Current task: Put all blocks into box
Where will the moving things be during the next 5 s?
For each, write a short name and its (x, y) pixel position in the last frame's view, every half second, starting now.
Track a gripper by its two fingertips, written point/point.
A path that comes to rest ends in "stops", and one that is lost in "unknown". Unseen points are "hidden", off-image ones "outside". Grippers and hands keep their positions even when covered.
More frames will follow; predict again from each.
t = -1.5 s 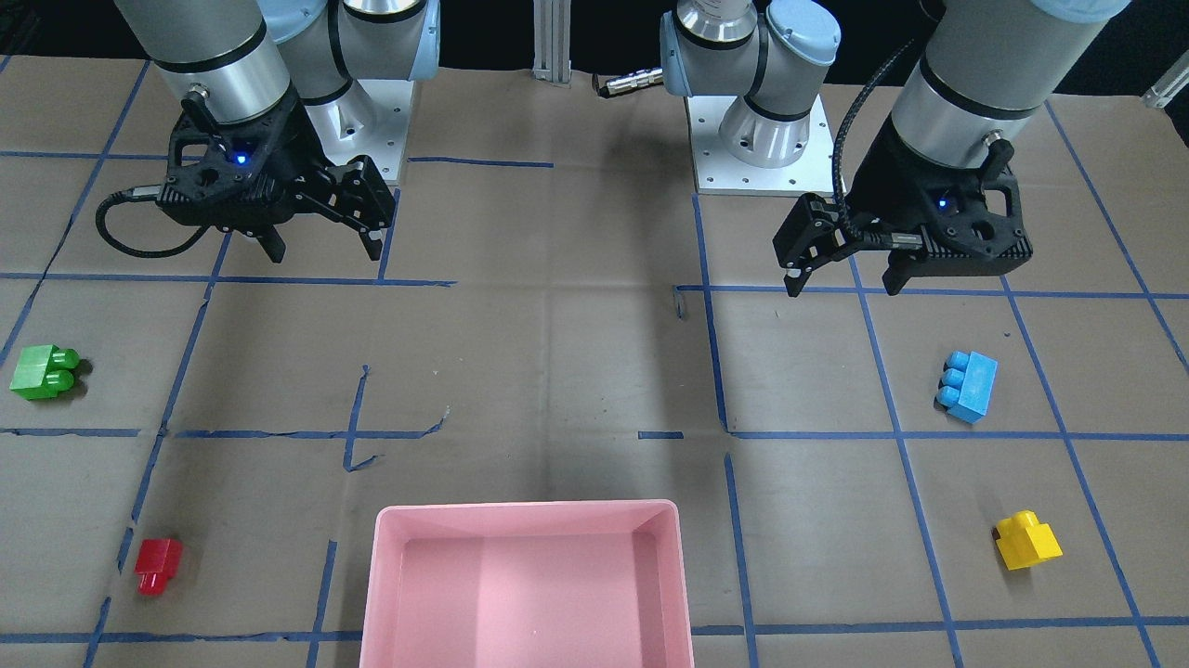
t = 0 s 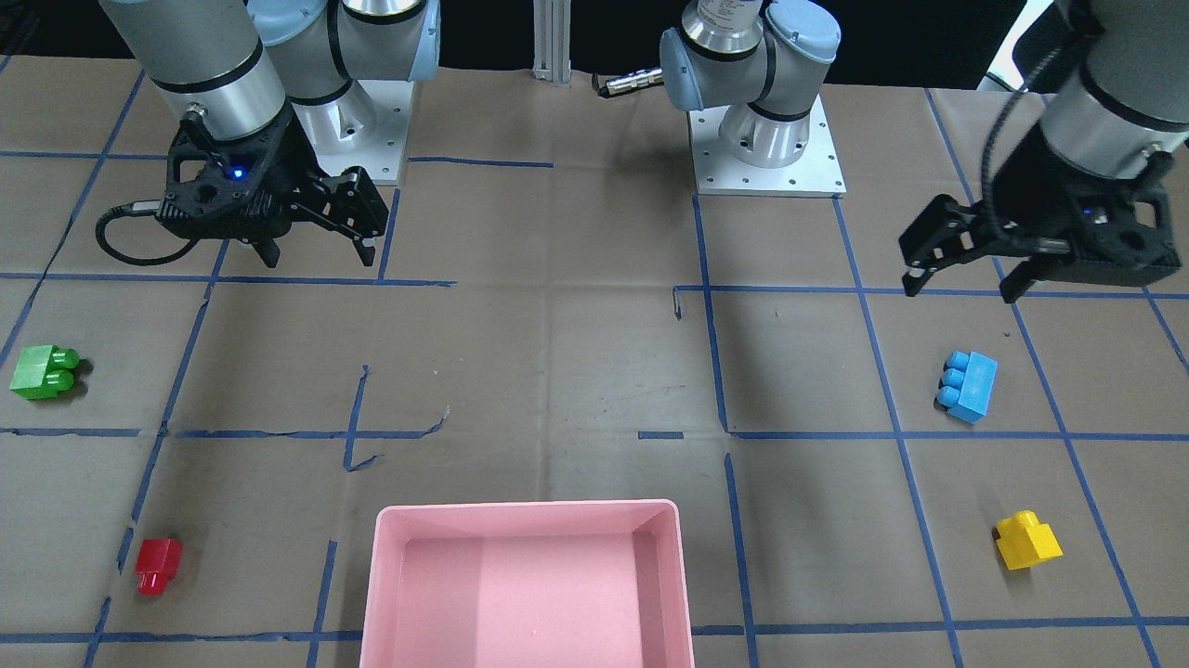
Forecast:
green block: (45, 371) (45, 371) (45, 371) (45, 371) (45, 371) (45, 371) (45, 373) (45, 374) (35, 370) (21, 363) (7, 357)
robot's left gripper: (1014, 301)/(928, 294) (1106, 297)/(1026, 266) (1116, 312)/(1040, 268) (1081, 354)/(1009, 316) (1056, 387)/(989, 353) (1025, 403)/(963, 373) (1003, 409)/(944, 380) (997, 418)/(939, 389) (988, 416)/(933, 388) (983, 415)/(937, 392) (986, 413)/(948, 394)
robot's right gripper: (367, 262)/(280, 262) (348, 265)/(260, 263) (191, 274)/(100, 276) (47, 306)/outside (37, 373)/outside (62, 398)/outside (79, 394)/(12, 400) (89, 381)/(22, 385) (88, 373)/(23, 377) (84, 367)/(24, 370) (51, 355)/(3, 357)

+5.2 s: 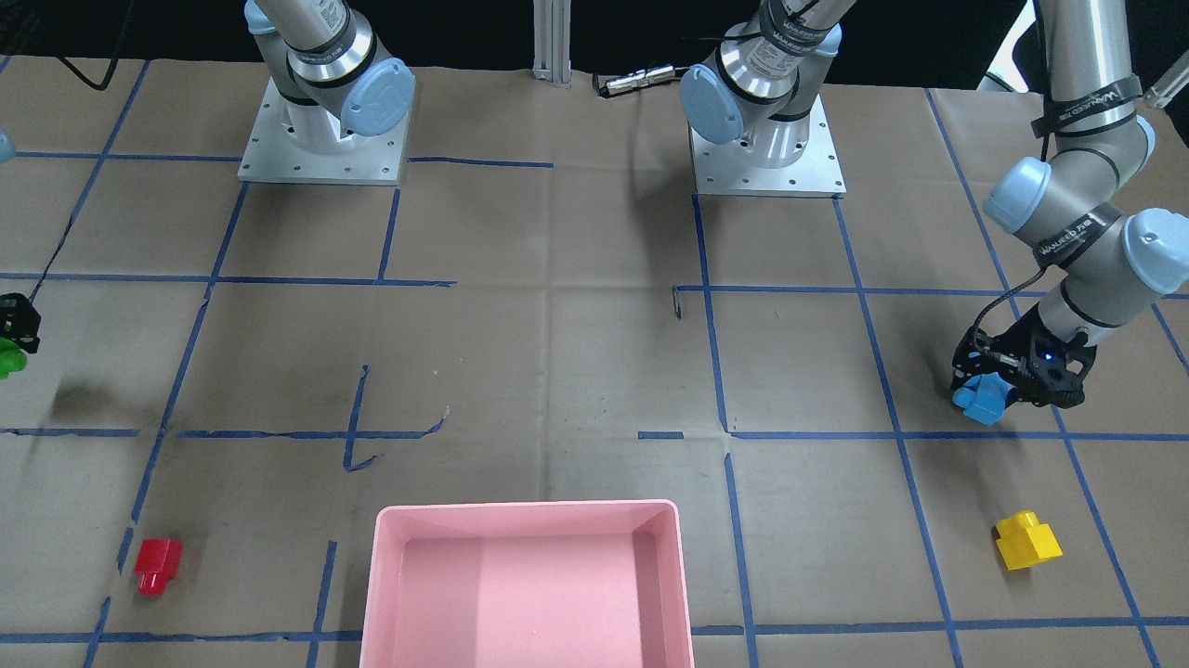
green block: (2, 354) (148, 453) (293, 552) (404, 616) (446, 612) (488, 608) (517, 605) stops
blue block: (983, 390) (1023, 390) (1062, 390) (1053, 408) (945, 461) (837, 515) (742, 562) (673, 595) (604, 627) (620, 634) (636, 640)
robot's left gripper: (991, 412)/(953, 394) (1052, 388)/(1008, 371) (1111, 377)/(1061, 362) (1074, 432)/(1018, 424) (977, 514)/(919, 512) (880, 551)/(822, 553) (748, 572)/(690, 576) (645, 600)/(589, 605) (635, 625)/(573, 632) (711, 611)/(616, 622) (939, 536)/(847, 549)
robot's right gripper: (31, 348)/outside (50, 374)/outside (282, 487)/(219, 505) (475, 605)/(416, 631) (554, 590)/(477, 624) (463, 575)/(373, 600) (228, 477)/(147, 471) (166, 495)/(96, 481) (172, 548)/(105, 538) (183, 568)/(120, 559) (185, 558)/(150, 555)

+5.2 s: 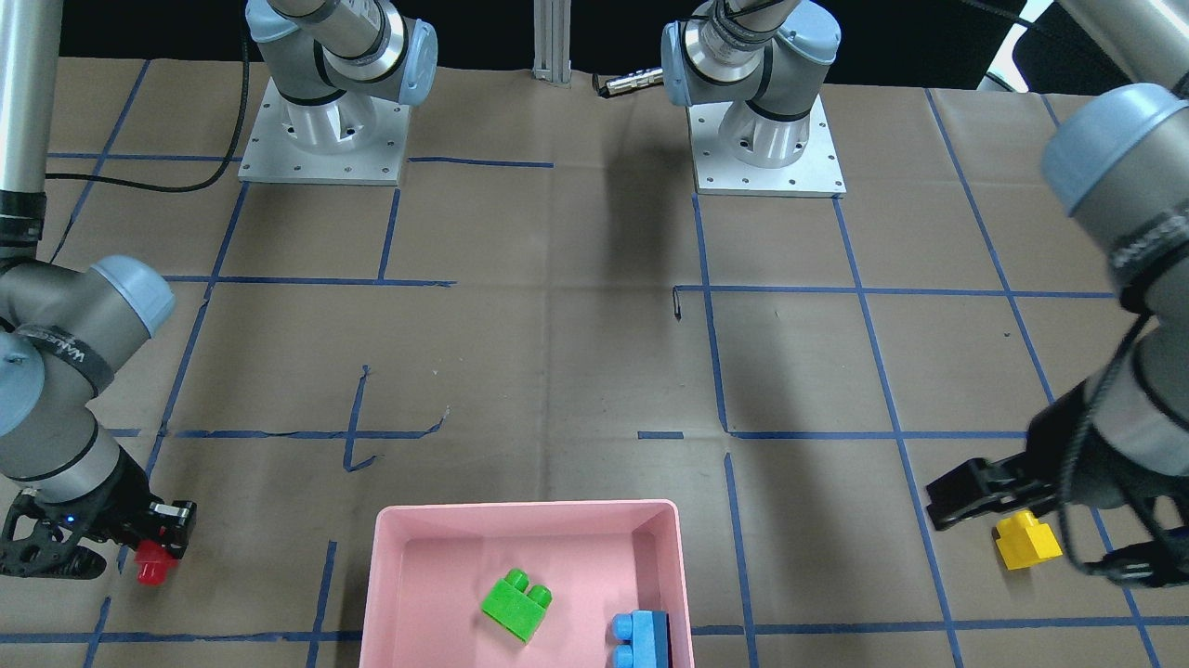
red block: (156, 557) (248, 542) (339, 526) (444, 564) (556, 627) (572, 606) (589, 584) stops
yellow block: (1026, 540) (1026, 540) (1026, 540) (1026, 540) (1026, 540) (1029, 540) (1033, 540) (1068, 527) (1103, 515) (998, 533) (823, 567)
robot's left gripper: (1015, 512)/(927, 524) (1164, 465)/(1087, 471) (1168, 488)/(1100, 496) (1113, 529)/(1051, 539) (1070, 534)/(1010, 544) (1056, 537)/(1003, 545) (1041, 540)/(1009, 544) (1054, 541)/(1031, 543) (1109, 508)/(1080, 509) (1023, 514)/(987, 511) (784, 530)/(747, 527)
robot's right gripper: (179, 551)/(151, 550) (216, 493)/(185, 493) (388, 511)/(355, 514) (525, 632)/(491, 640) (568, 614)/(488, 634) (520, 582)/(428, 597) (384, 424)/(281, 428) (358, 275)/(256, 274) (379, 235)/(283, 237) stops

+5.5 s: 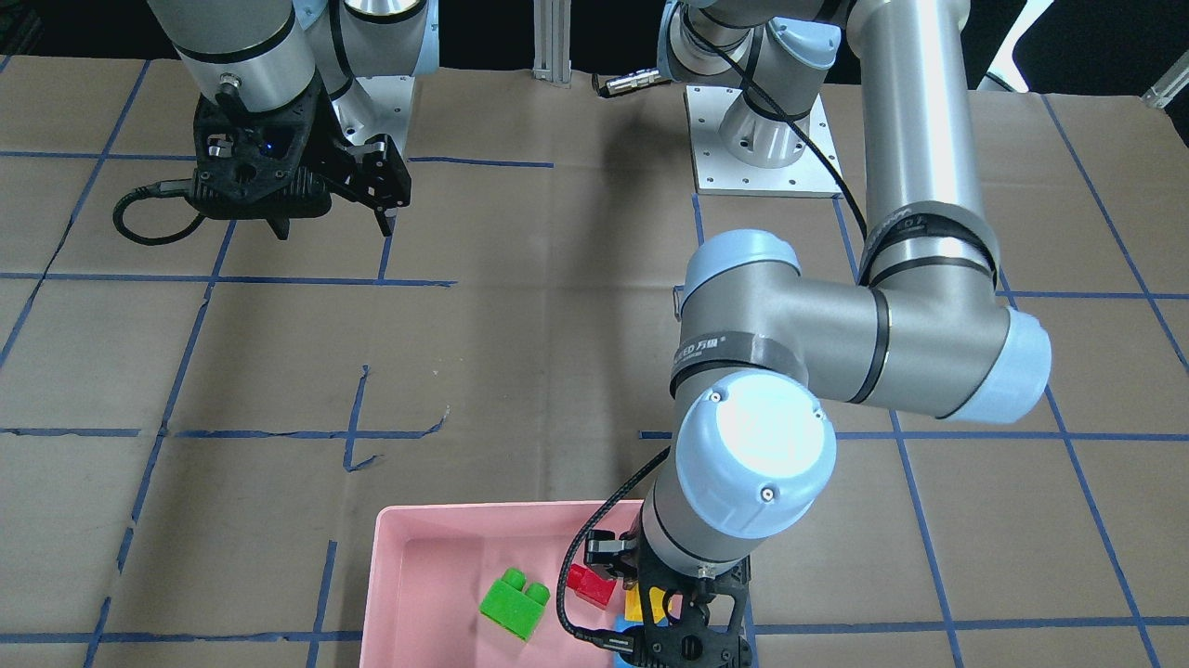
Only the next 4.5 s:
yellow block: (648, 601) (621, 621) (599, 637) (587, 648) stops
robot's left gripper: (667, 587)/(633, 584) (644, 610)/(599, 606) (693, 601)/(598, 590) (814, 485)/(714, 468) (865, 348)/(770, 330) (880, 302)/(786, 286) (870, 297)/(776, 284) (852, 298)/(759, 287) stops

